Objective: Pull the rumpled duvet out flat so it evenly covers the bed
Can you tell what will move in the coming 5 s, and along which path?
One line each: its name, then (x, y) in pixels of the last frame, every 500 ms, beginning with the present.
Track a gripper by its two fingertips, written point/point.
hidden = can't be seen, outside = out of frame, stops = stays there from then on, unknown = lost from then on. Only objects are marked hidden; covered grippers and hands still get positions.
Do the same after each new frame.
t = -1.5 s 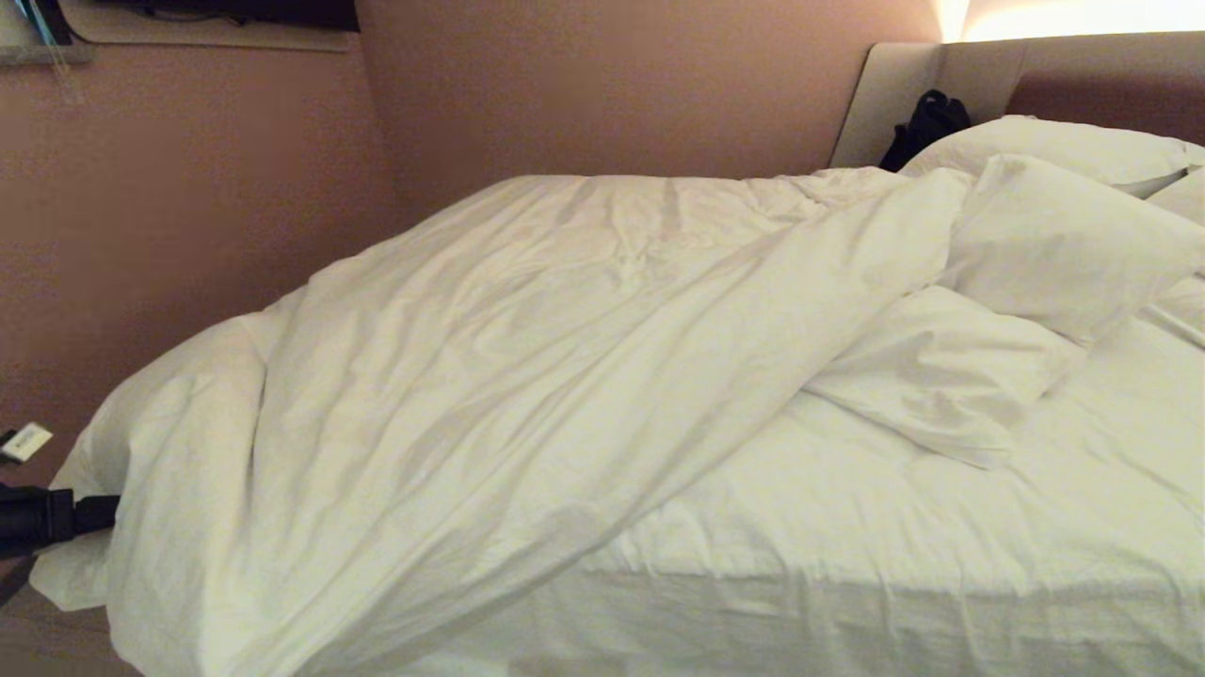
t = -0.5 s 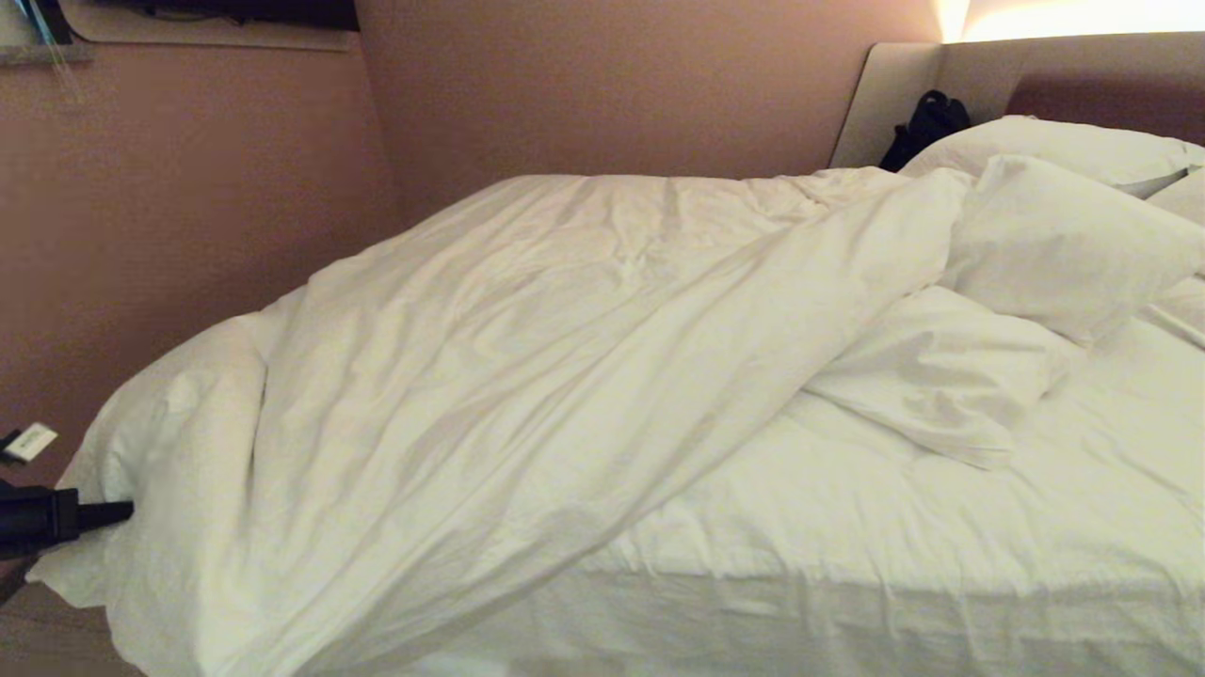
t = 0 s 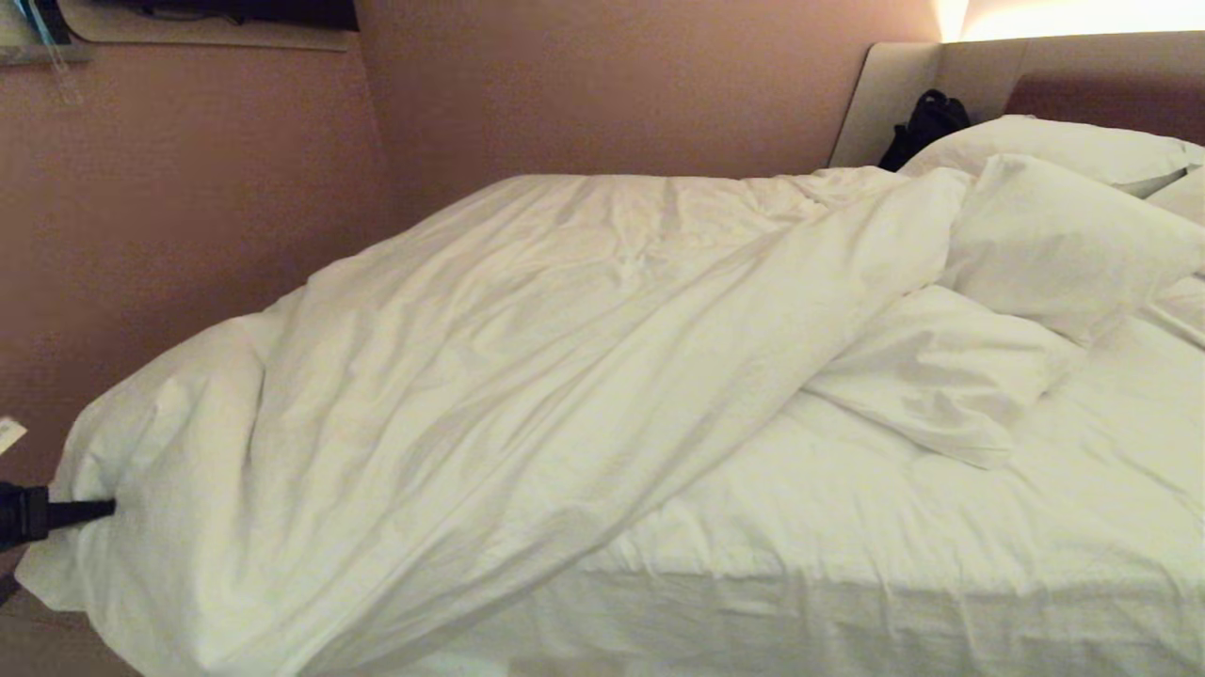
white duvet: (548, 367) (532, 369) (516, 372) stops
robot's left gripper: (129, 512)/(131, 511) (32, 508)/(34, 507) outside outside outside outside outside outside outside outside outside

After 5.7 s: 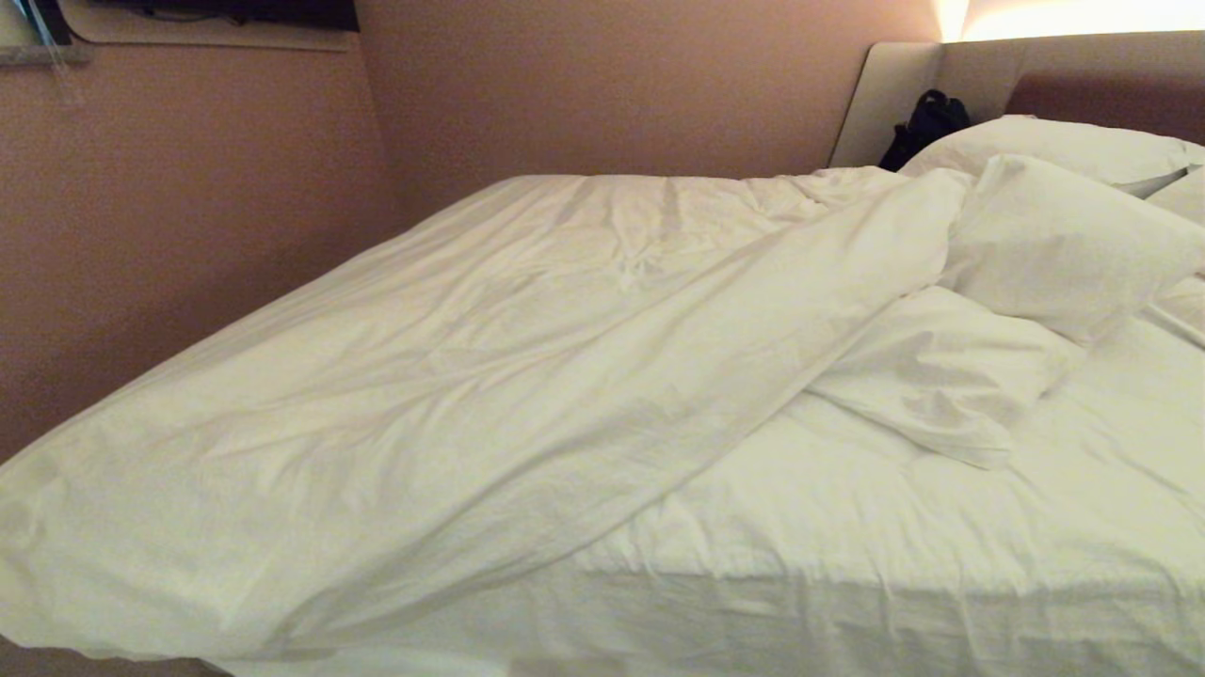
white duvet: (514, 374) (514, 374) (514, 374) (514, 374) (514, 374) (514, 374) (514, 374) (514, 374) (514, 374) (506, 373) (487, 370)

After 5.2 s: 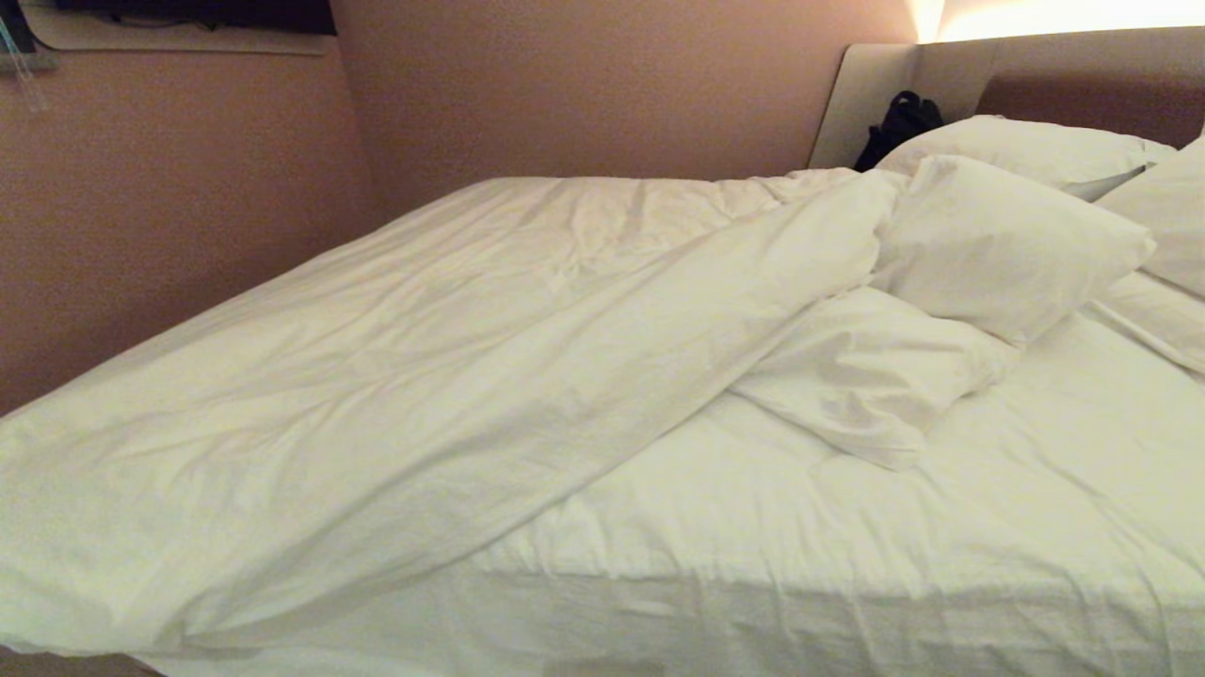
white duvet: (480, 369) (457, 362) (436, 354) (431, 352) stops

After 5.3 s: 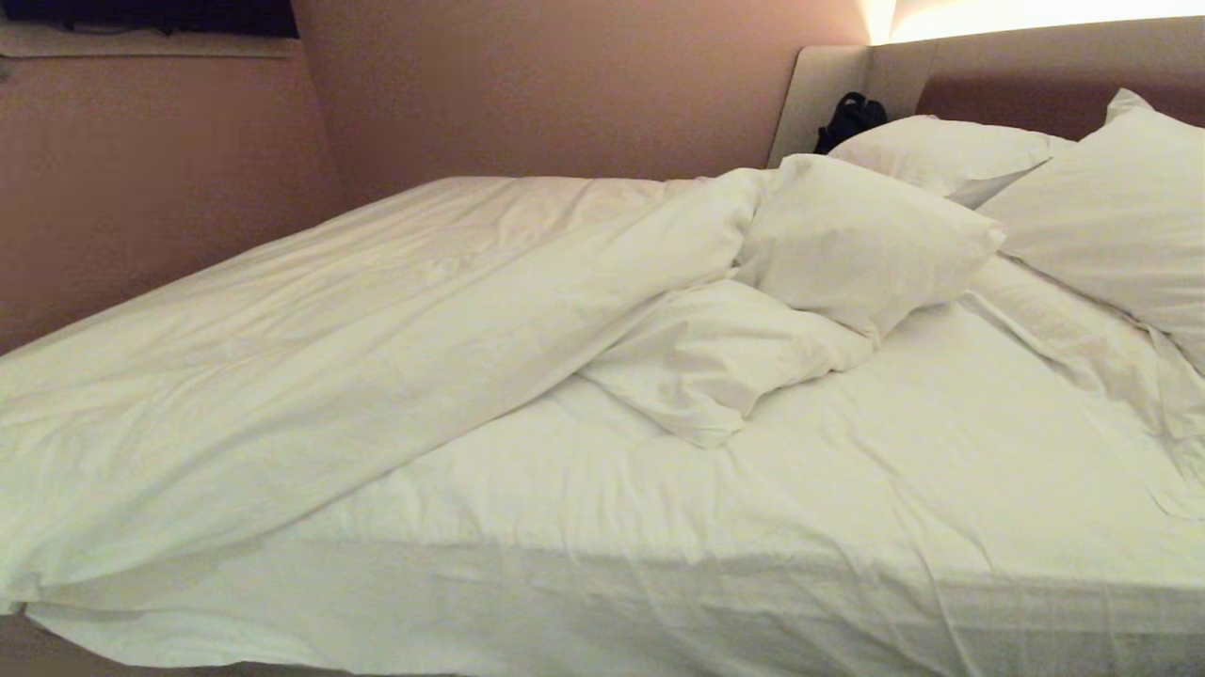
robot's right gripper: outside outside outside (1011, 297)/(1011, 297) (875, 318)/(875, 318) (815, 304)/(815, 304) (789, 340)/(789, 340) (776, 342)/(796, 365) (746, 343)/(777, 376) (724, 341)/(757, 374) (706, 334)/(740, 366)

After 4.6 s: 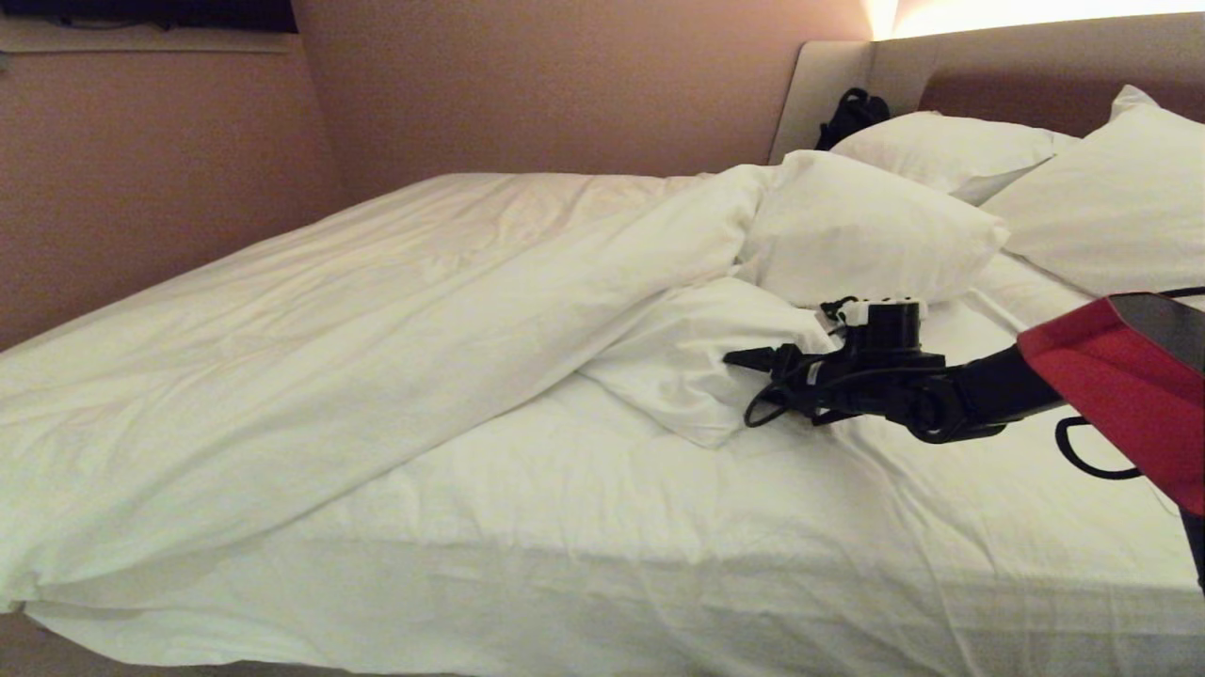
white duvet: (427, 344) (427, 344) (431, 342) (436, 339) (444, 334) (501, 315) (566, 292) (571, 285) (575, 291) (582, 297) (582, 302)
robot's right gripper: (721, 339)/(754, 372) (702, 334)/(736, 365) (709, 340)/(725, 355) (730, 313)/(730, 313) (779, 228)/(780, 229) (929, 95)/(929, 96) outside outside outside stops

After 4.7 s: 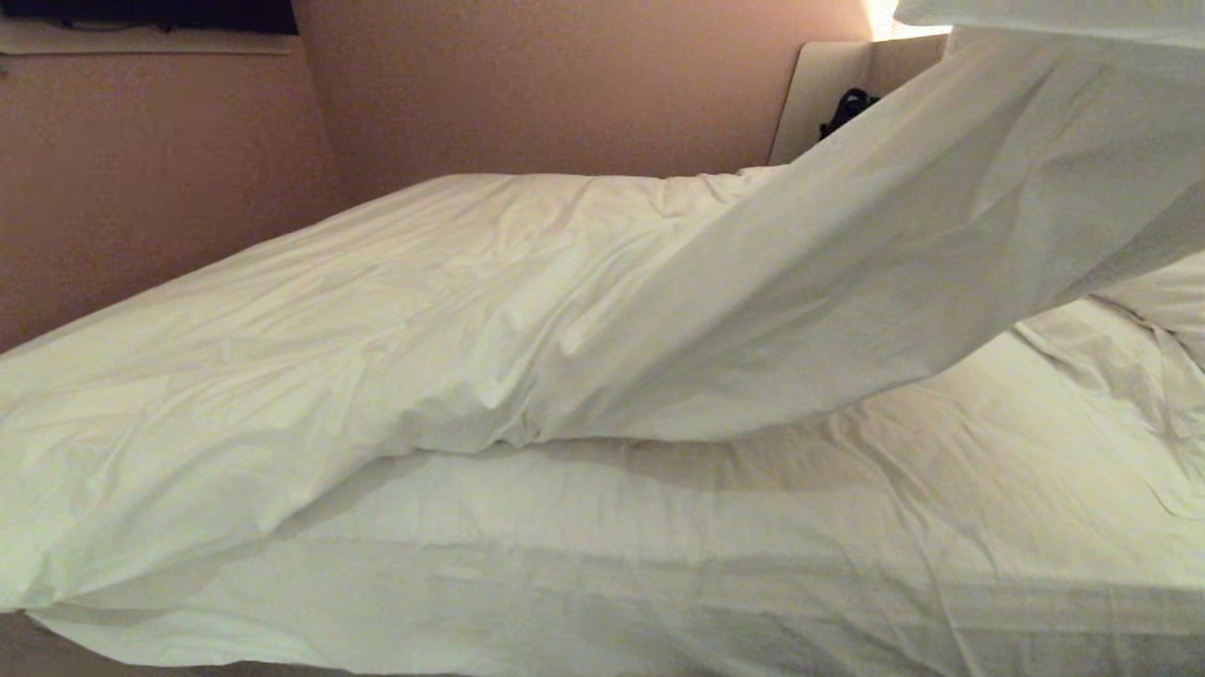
white duvet: (584, 299) (581, 304) (583, 306) (588, 314) (593, 317) (606, 361) (614, 395) stops
robot's right gripper: outside outside outside outside outside outside outside (1119, 85)/(1170, 188) (983, 212)/(1031, 262) (1008, 292)/(1008, 292) (1117, 373)/(1118, 373)

